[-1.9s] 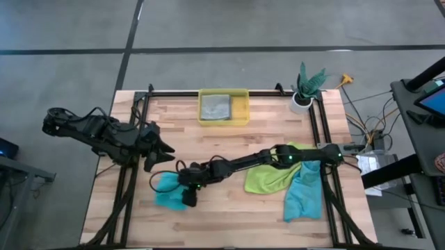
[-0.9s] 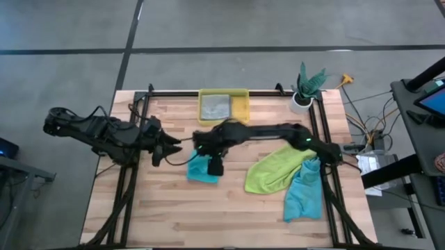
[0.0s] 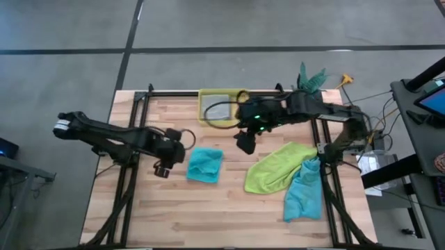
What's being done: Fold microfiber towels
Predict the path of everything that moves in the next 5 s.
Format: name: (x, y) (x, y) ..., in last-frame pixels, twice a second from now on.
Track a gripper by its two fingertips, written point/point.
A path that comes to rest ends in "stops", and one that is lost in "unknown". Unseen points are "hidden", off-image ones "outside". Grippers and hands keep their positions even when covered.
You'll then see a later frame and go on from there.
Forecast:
robot's left gripper: (179, 153)/(177, 161) (187, 160)/(183, 166) (190, 163)/(185, 169) (197, 162)/(192, 168) (194, 167)/(193, 167) (202, 164)/(202, 164) (203, 163)/(203, 163) (199, 162)/(199, 162) stops
robot's right gripper: (235, 137)/(238, 128) (229, 157)/(232, 150) (225, 162)/(228, 157) (223, 161)/(227, 156) (223, 161)/(227, 156) (224, 162)/(227, 157) (217, 165)/(219, 157) (198, 179)/(202, 168) (200, 177)/(206, 165) (204, 176)/(210, 166) (204, 175)/(208, 168)

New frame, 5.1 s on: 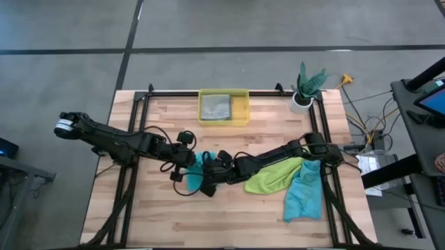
small turquoise microfiber towel: (202, 172) (202, 172) (202, 172) (202, 172) (202, 172) (202, 172) (202, 172) (202, 172) (204, 166) (218, 131) (223, 149)
robot's left gripper: (196, 161)/(196, 161) (196, 161)/(196, 161) (194, 161)/(194, 161) (195, 161)/(195, 161) (195, 161)/(195, 161) (196, 161)/(196, 161) (195, 162)/(195, 162) (195, 162)/(195, 162) (192, 154)/(192, 154) (189, 119)/(189, 119) (200, 139)/(200, 139)
robot's right gripper: (203, 175)/(207, 168) (208, 173)/(210, 170) (210, 170)/(210, 170) (200, 180)/(203, 173) (202, 181)/(207, 172) (202, 177)/(208, 168) (204, 176)/(208, 169) (205, 169)/(205, 169) (213, 159)/(213, 159) (224, 119)/(224, 119) (226, 136)/(226, 136)

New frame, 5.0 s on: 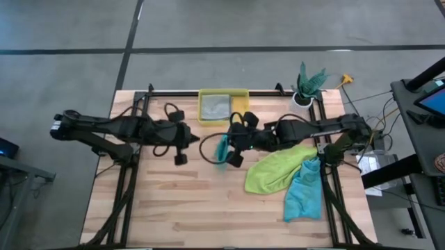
small turquoise microfiber towel: (223, 149) (229, 129) (225, 133) (228, 130) (229, 128) (228, 128) (227, 128) (226, 130) (222, 136) (223, 141) (218, 157)
robot's left gripper: (200, 139)/(200, 139) (204, 132)/(204, 132) (217, 130)/(221, 142) (223, 126)/(230, 141) (230, 127)/(237, 141) (227, 124)/(234, 137) (227, 125)/(233, 135) (226, 129)/(228, 133) (204, 123)/(204, 123) (201, 123)/(201, 123) (195, 148)/(195, 148)
robot's right gripper: (226, 136)/(226, 136) (231, 119)/(231, 119) (233, 114)/(233, 114) (232, 115)/(232, 115) (232, 115)/(232, 115) (232, 114)/(232, 114) (232, 114)/(232, 114) (233, 115)/(233, 115) (231, 127)/(231, 127) (227, 120)/(227, 120) (225, 157)/(225, 157)

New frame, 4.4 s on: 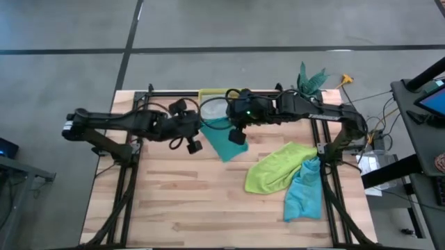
small turquoise microfiber towel: (224, 138) (219, 153) (214, 169) (212, 176) (213, 165) (215, 158) (216, 158) (216, 160) (215, 165) (214, 169) (214, 170)
robot's left gripper: (202, 124)/(202, 124) (197, 139)/(197, 139) (190, 152)/(190, 152) (187, 156)/(187, 156) (203, 158)/(203, 158) (205, 163)/(205, 163) (204, 166)/(204, 166) (204, 164)/(204, 164) (198, 161)/(198, 161) (193, 150)/(193, 150) (193, 152)/(193, 152)
robot's right gripper: (227, 116)/(227, 116) (226, 148)/(226, 148) (222, 157)/(222, 157) (225, 161)/(225, 161) (222, 139)/(222, 139) (219, 139)/(219, 139) (218, 137)/(218, 137) (217, 145)/(217, 145) (218, 163)/(218, 163) (221, 173)/(221, 173) (222, 177)/(222, 177)

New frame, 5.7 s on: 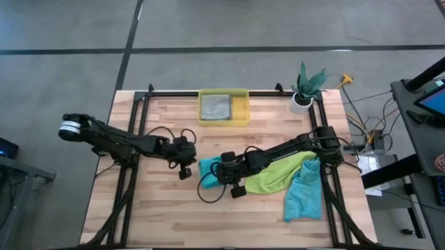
robot's left gripper: (196, 161)/(196, 161) (200, 162)/(200, 162) (206, 161)/(206, 161) (210, 165)/(210, 165) (209, 166)/(209, 166) (207, 172)/(207, 172) (207, 185)/(207, 185) (205, 185)/(205, 185) (205, 173)/(205, 173) (202, 172)/(202, 172) (202, 168)/(202, 168)
robot's right gripper: (225, 178)/(225, 178) (227, 182)/(226, 181) (222, 175)/(222, 167) (224, 162)/(225, 159) (219, 159)/(219, 159) (221, 160)/(221, 160) (221, 160)/(221, 160) (220, 158)/(220, 158) (219, 159)/(219, 159) (220, 161)/(220, 161) (222, 156)/(222, 156)

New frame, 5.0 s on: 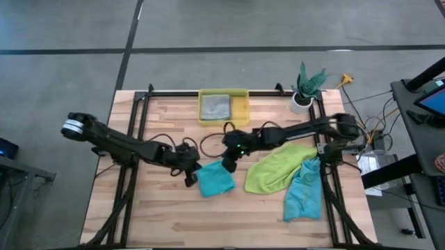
small turquoise microfiber towel: (215, 178) (215, 178) (212, 179) (203, 185) (203, 185) (196, 189) (195, 190) (200, 166) (206, 142) (212, 118) (216, 116)
robot's left gripper: (202, 168)/(202, 168) (195, 155)/(195, 155) (189, 153)/(189, 153) (181, 152)/(181, 152) stops
robot's right gripper: (222, 156)/(222, 156) (230, 162)/(234, 159) (221, 173)/(227, 172) (211, 179)/(217, 177) (210, 183)/(217, 181) (207, 185)/(212, 184) (208, 180)/(208, 180) (215, 165)/(215, 165) (212, 138)/(212, 138) (214, 107)/(214, 107) (218, 102)/(218, 102)

